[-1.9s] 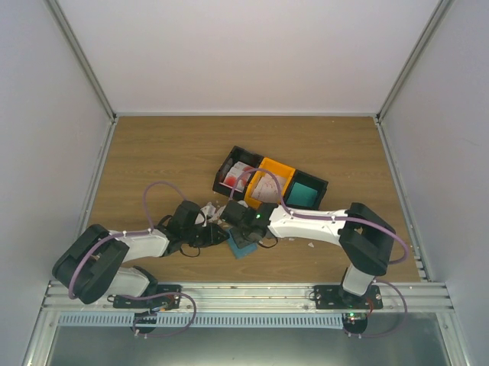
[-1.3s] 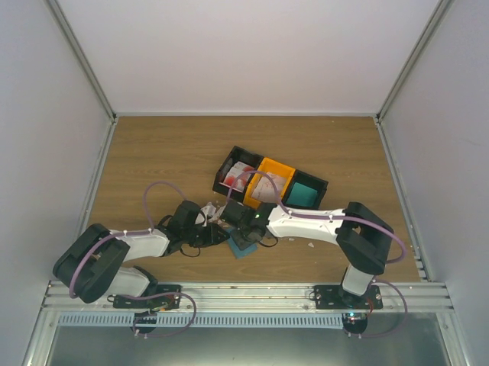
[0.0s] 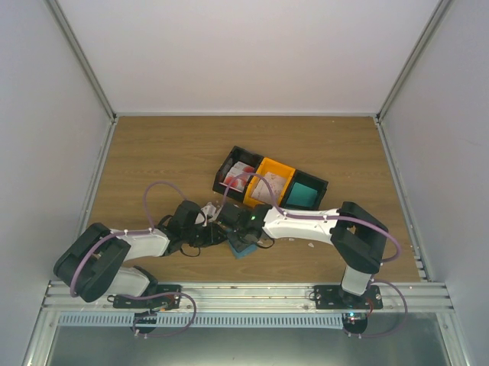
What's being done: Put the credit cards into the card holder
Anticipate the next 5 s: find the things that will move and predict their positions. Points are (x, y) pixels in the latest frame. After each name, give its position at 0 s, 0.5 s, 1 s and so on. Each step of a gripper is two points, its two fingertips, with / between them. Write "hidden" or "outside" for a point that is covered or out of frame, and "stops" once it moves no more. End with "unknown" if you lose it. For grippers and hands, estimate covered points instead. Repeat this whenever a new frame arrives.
robot's left gripper: (224, 237)/(229, 236) (224, 237)/(229, 235) (224, 237)/(229, 235) (224, 237)/(230, 236) (225, 237)/(230, 236) (225, 236)/(231, 234) (228, 236)/(234, 234) (233, 236)/(237, 235) (229, 235)/(237, 233) (224, 233)/(235, 230) (222, 237)/(233, 233)
robot's right gripper: (240, 239)/(240, 239) (239, 240)/(239, 240) (242, 238)/(242, 238) (239, 238)/(239, 238) (240, 235)/(243, 235) (236, 225)/(243, 221) (247, 232)/(251, 230) (246, 233)/(250, 231) (249, 227)/(260, 223) (270, 233)/(282, 229) (277, 216)/(293, 212)

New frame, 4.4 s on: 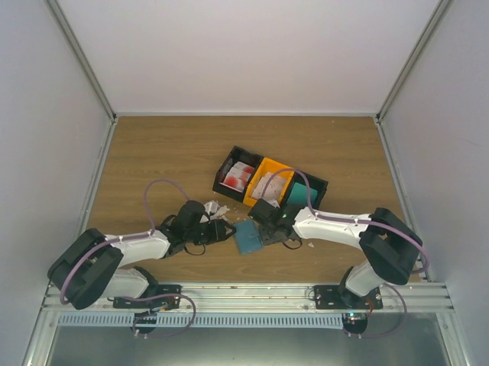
robot's left gripper: (225, 233)/(236, 230) (221, 237)/(233, 234) (223, 242)/(232, 238) (231, 242)/(238, 238) (239, 239)/(244, 235) (241, 238)/(243, 237) stops
robot's right gripper: (267, 234)/(278, 231) (277, 218)/(293, 214) (257, 218)/(274, 214) (255, 235)/(265, 233) (255, 239)/(262, 238) (256, 238)/(263, 236) (245, 229)/(258, 226) (259, 231)/(264, 230) (267, 229)/(267, 229) (268, 229)/(270, 228) (261, 229)/(262, 229)

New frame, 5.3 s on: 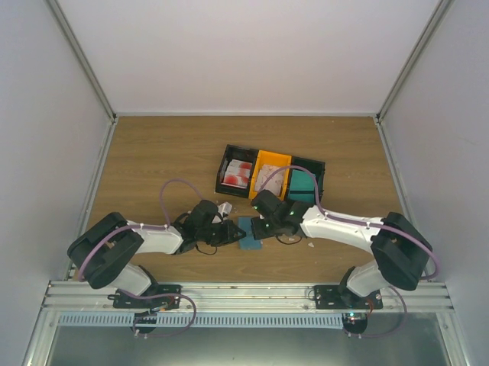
robot's right gripper: (255, 229)/(256, 229) (251, 233)/(252, 233) (251, 234)/(251, 234) (251, 232)/(251, 232) (250, 233)/(250, 233) (250, 233)/(251, 233) (248, 234)/(248, 234) (247, 235)/(248, 235) (247, 233)/(247, 233) (246, 232)/(247, 232) (248, 224)/(250, 224)

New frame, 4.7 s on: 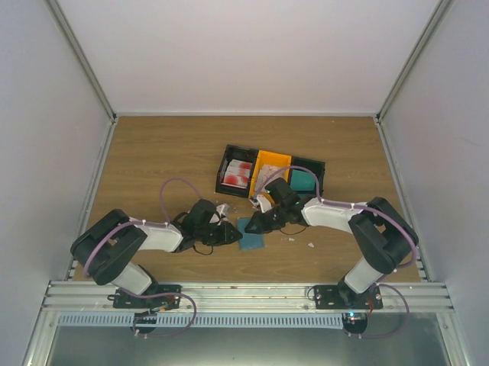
robot's right gripper: (246, 230)/(246, 230) (254, 222)/(256, 222) (255, 225)/(258, 225) (256, 229)/(258, 228) (255, 231)/(257, 230) (253, 231)/(256, 231) (250, 230)/(252, 229) (248, 223)/(254, 222) (251, 232)/(256, 231) stops

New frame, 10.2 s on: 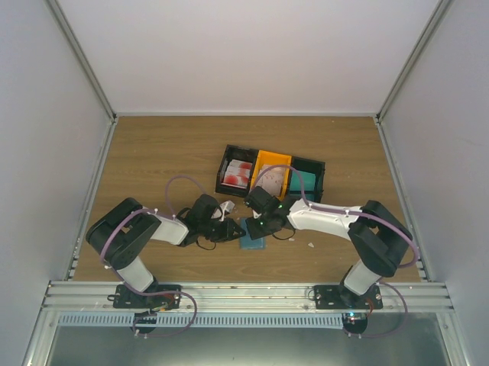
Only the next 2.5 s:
robot's left gripper: (243, 235)/(245, 234) (243, 235)/(246, 234) (243, 235)/(246, 234) (240, 231)/(249, 230) (212, 198)/(234, 200) (157, 189)/(183, 193)
robot's right gripper: (251, 232)/(251, 232) (251, 233)/(252, 233) (252, 235)/(252, 235) (249, 234)/(259, 231) (282, 203)/(312, 201) (320, 194)/(352, 197)

